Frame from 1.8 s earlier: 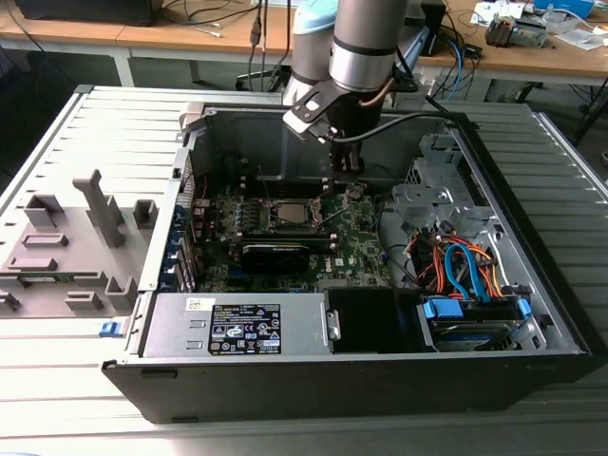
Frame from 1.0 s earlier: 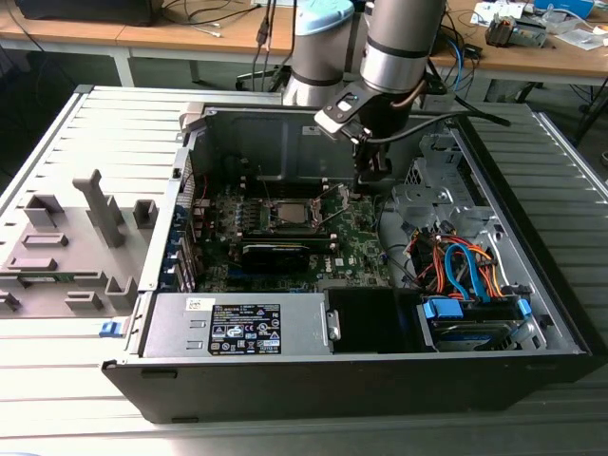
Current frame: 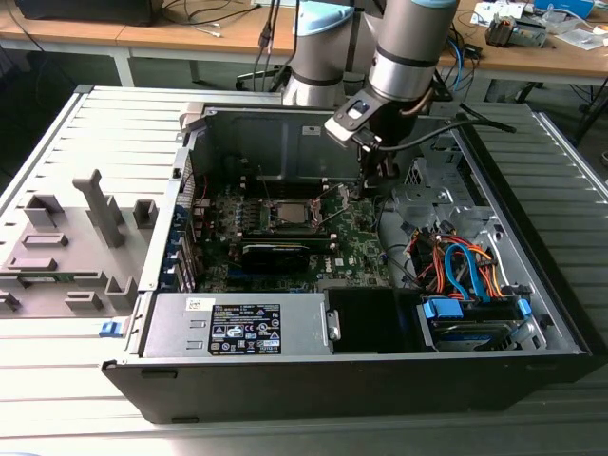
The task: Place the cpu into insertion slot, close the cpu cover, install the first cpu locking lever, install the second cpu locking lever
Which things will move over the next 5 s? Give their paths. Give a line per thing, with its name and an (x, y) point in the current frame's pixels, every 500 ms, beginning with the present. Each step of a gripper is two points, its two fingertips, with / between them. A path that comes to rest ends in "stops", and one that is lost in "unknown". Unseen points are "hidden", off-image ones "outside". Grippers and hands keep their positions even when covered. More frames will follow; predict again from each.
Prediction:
metal CPU socket cover: (332, 203) (332, 203) (331, 203) (329, 202) (327, 200) (325, 199) (322, 199) (319, 198) (316, 198) stops
gripper: (365, 196)/(364, 195) (363, 199)/(362, 199) (356, 198)/(356, 198) (350, 198)/(350, 198) (344, 198)/(344, 198) (340, 198)/(340, 198) (337, 198)/(336, 198) (331, 198)/(331, 198) (326, 198)/(325, 198) (323, 198)/(322, 198) (320, 198)/(320, 198)

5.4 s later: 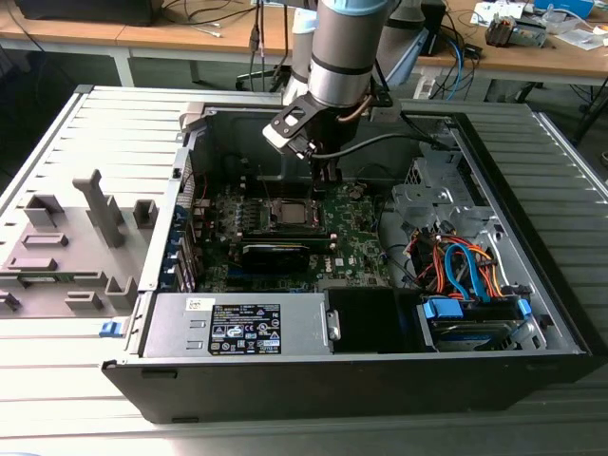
metal CPU socket cover: (310, 198) (303, 200) (298, 203) (295, 207) stops
gripper: (317, 199)/(317, 199) (305, 203)/(305, 203) (298, 206)/(298, 206) (293, 208)/(293, 208) (289, 210)/(289, 209) (287, 212)/(287, 211) (285, 214)/(285, 213) (284, 215)/(284, 215) (285, 214)/(285, 214) (291, 212)/(291, 211) (296, 207)/(296, 206)

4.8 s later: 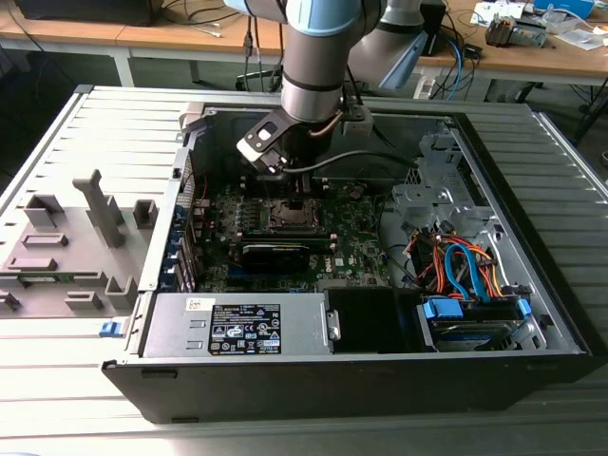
gripper: (295, 210)/(295, 209) (297, 203)/(297, 203) (297, 199)/(297, 198) stops

